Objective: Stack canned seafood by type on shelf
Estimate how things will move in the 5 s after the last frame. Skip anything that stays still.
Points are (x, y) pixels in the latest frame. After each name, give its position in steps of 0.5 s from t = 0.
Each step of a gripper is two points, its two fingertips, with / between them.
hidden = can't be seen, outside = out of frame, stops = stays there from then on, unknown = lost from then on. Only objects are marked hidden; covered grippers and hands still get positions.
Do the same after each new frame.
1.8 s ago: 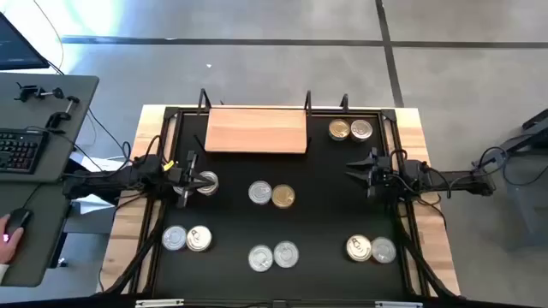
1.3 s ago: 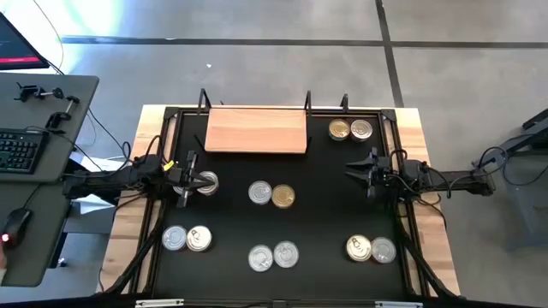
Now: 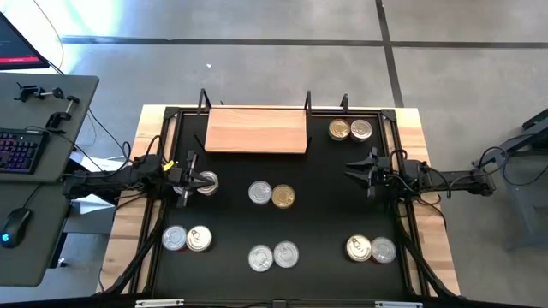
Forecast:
gold-lidded can: (283, 197) (283, 197) (283, 197) (283, 197) (283, 197) (283, 197) (283, 197) (282, 195) (282, 191) (281, 186) (275, 174)
right gripper: (345, 164)/(344, 173) (345, 164)/(344, 173) (345, 164)/(344, 173) (346, 162)/(345, 171) (352, 163)/(352, 172) (328, 170)/(329, 180) (293, 184)/(295, 196) (281, 190)/(279, 203) (286, 186)/(278, 201) (289, 182)/(277, 197) (284, 171)/(271, 184)

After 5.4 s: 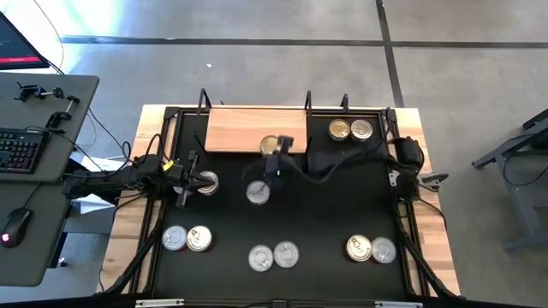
gold-lidded can: (271, 146) (284, 132) (290, 127) (292, 127) stops
right gripper: (280, 145)/(265, 154) (293, 127)/(277, 139) (299, 121)/(284, 133) (301, 122)/(284, 132) (302, 122)/(284, 131) (304, 119)/(287, 130) (308, 117)/(291, 129) (319, 117)/(304, 130) (330, 117)/(318, 131) (341, 117)/(329, 130) (348, 121)/(334, 132)

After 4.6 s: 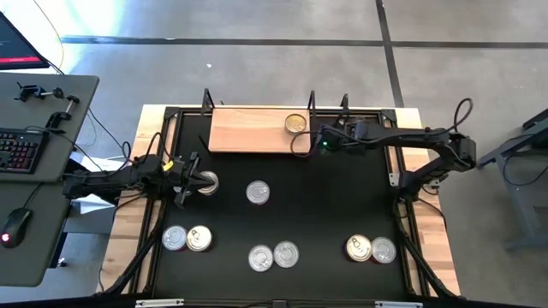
gold-lidded can: (339, 130) (339, 130) (339, 130) (339, 130) (338, 130) (333, 149) (316, 180) (304, 192) (301, 191) (295, 188) (288, 181)
right gripper: (344, 117)/(333, 131) (348, 122)/(334, 132) (351, 128)/(333, 134) (349, 128)/(331, 136) (344, 122)/(332, 138) (336, 140)/(331, 159) (319, 170)/(317, 189) (309, 183)/(305, 201) (309, 184)/(301, 200) (304, 182)/(294, 198) (298, 176)/(287, 192)

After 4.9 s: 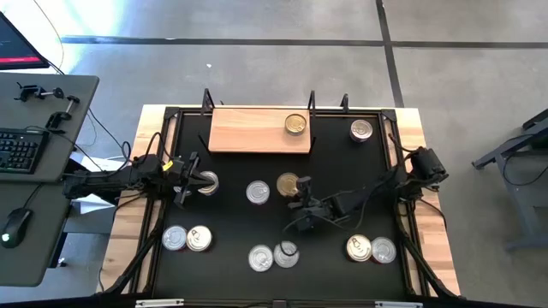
gold-lidded can: (288, 185) (290, 165) (292, 146) (295, 141) (297, 140) stops
left gripper: (214, 181)/(214, 184) (214, 181)/(214, 184) (214, 181)/(214, 184) (214, 181)/(214, 184) (214, 181)/(214, 184) (214, 181)/(214, 184) (215, 178)/(215, 181) (217, 165)/(217, 168) (214, 147)/(215, 150) (217, 146)/(217, 149) (224, 166)/(224, 168)
right gripper: (297, 180)/(287, 196) (299, 161)/(286, 175) (302, 143)/(285, 154) (304, 139)/(287, 148) (307, 137)/(290, 145) (310, 138)/(292, 145) (305, 159)/(293, 163) (314, 190)/(305, 198) (314, 187)/(303, 197) (305, 186)/(293, 195) (285, 185)/(272, 197)

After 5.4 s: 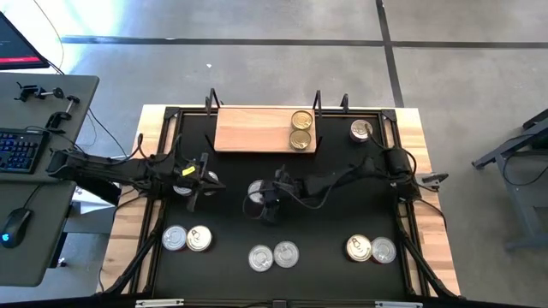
red can with silver lid: (259, 192) (268, 183) (268, 181) (267, 179) (267, 176) (266, 175) (266, 174) (266, 171) (264, 167) (261, 168) (254, 182)
right gripper: (271, 182)/(259, 198) (277, 178)/(261, 190) (277, 177)/(265, 191) (277, 175)/(265, 189) (277, 174)/(265, 187) (276, 172)/(264, 185) (276, 170)/(261, 182) (275, 167)/(260, 180) (273, 164)/(259, 177) (271, 163)/(256, 177) (266, 172)/(255, 187)

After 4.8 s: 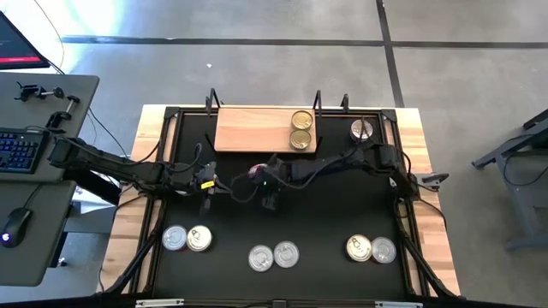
red can with silver lid: (259, 173) (247, 197) (245, 206) (244, 216) (243, 226) (245, 217) (247, 211) (249, 207) stops
left gripper: (233, 190)/(233, 192) (238, 193)/(238, 196) (233, 196)/(233, 199) (229, 199)/(228, 202) (224, 202)/(223, 205) (222, 190)/(221, 194) (227, 190)/(226, 196) (237, 197)/(237, 207) (237, 194)/(240, 210) (234, 191)/(238, 210) (230, 190)/(237, 212)
right gripper: (268, 165)/(253, 181) (262, 181)/(257, 197) (267, 189)/(260, 202) (271, 196)/(263, 207) (276, 204)/(266, 212) (273, 203)/(264, 212) (274, 204)/(265, 212) (278, 205)/(267, 214) (270, 197)/(260, 210) (258, 190)/(259, 208) (253, 193)/(259, 213)

